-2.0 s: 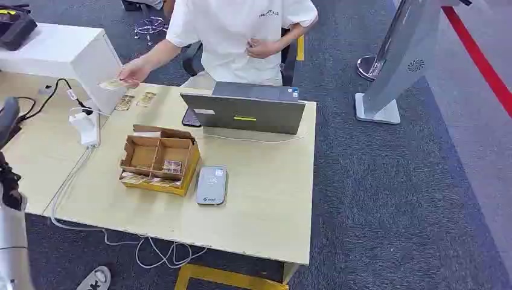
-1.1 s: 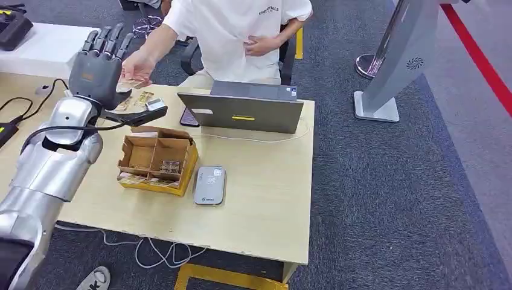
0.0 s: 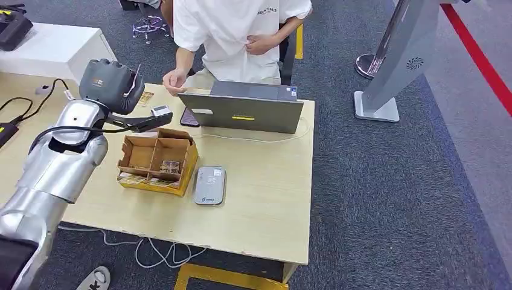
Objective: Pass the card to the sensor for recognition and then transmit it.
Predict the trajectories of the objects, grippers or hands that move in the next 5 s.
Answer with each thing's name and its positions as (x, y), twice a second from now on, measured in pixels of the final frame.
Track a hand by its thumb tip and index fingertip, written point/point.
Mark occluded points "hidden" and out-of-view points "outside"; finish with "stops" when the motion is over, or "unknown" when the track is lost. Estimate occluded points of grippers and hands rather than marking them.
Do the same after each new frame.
gold patterned card: (135, 77) (150, 83) (166, 100) hidden hidden hidden (145, 134) (142, 132) (142, 127) (145, 122) (155, 122)
robot hand: (141, 78)/(135, 74) (158, 81)/(150, 79) (174, 91)/(167, 91) (173, 108)/(163, 91) (171, 125)/(160, 92) (169, 142)/(156, 93) (144, 143)/(140, 91) (140, 141)/(140, 92) (146, 133)/(146, 95) (149, 126)/(148, 106) (160, 124)/(159, 115)
human hand on the left: (172, 85)/(179, 91) (177, 87)/(182, 91) (177, 85)/(183, 90) (166, 92)/(171, 99) (155, 100)/(159, 107) (144, 107)/(147, 116) (145, 123)/(149, 128) (145, 123)/(149, 127) (147, 120)/(152, 123) (146, 109)/(151, 114) (153, 100)/(157, 107)
human hand on the right: (248, 37)/(245, 45) (245, 38)/(241, 46) (246, 39)/(243, 47) (243, 42)/(241, 50) (241, 46)/(238, 52) (239, 49)/(236, 54) (242, 50)/(239, 56) (242, 50)/(239, 57) (242, 50)/(238, 57) (241, 50)/(237, 56) (235, 39)/(231, 44)

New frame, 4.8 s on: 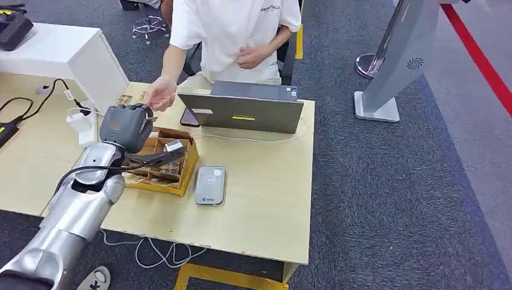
gold patterned card: (146, 119) (169, 126) (188, 131) (199, 145) (207, 173) (210, 188) (202, 178) (176, 133) (149, 83) hidden hidden
robot hand: (150, 122)/(150, 113) (174, 128)/(174, 119) (194, 134)/(194, 125) (203, 148)/(205, 139) (212, 178)/(215, 168) (215, 192)/(218, 183) (206, 181)/(209, 173) (181, 136)/(181, 127) (153, 86)/(153, 76) (152, 81)/(153, 61) (168, 106)/(173, 72)
human hand on the left: (146, 103)/(150, 108) (164, 96)/(166, 105) (179, 90)/(178, 101) (180, 89)/(179, 102) (181, 89)/(180, 102) (183, 90)/(180, 102) (181, 90)/(179, 102) (168, 85)/(169, 97) (147, 73)/(147, 87) (145, 74)/(144, 87) (155, 84)/(154, 94)
human hand on the right: (241, 50)/(237, 56) (227, 22)/(222, 25) (214, 0)/(208, 0) (212, 0)/(204, 0) (213, 0)/(206, 0) (215, 0)/(208, 0) (217, 0)/(210, 0) (217, 0)/(209, 0) (213, 0)/(205, 1) outside outside

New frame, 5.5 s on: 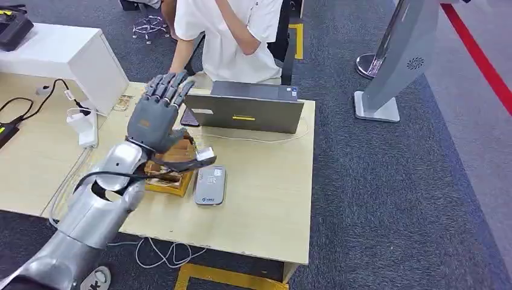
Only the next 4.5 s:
pale printed card: hidden hidden (133, 178) hidden hidden hidden hidden hidden hidden (134, 40)
robot hand: (185, 131)/(192, 82) (185, 171)/(194, 124) (177, 190)/(187, 146) (159, 182)/(166, 140) (154, 181)/(158, 146) (154, 178)/(156, 157) (153, 176)/(156, 165) (153, 161)/(155, 151) (140, 103)/(141, 92) (127, 44)/(127, 34)
human hand on the left: (166, 94)/(164, 102) (175, 92)/(173, 103) (181, 91)/(179, 104) (180, 91)/(178, 105) (180, 91)/(178, 105) (180, 91)/(178, 104) (181, 91)/(178, 105) (176, 88)/(174, 103) (150, 77)/(151, 96) (124, 66)/(129, 89)

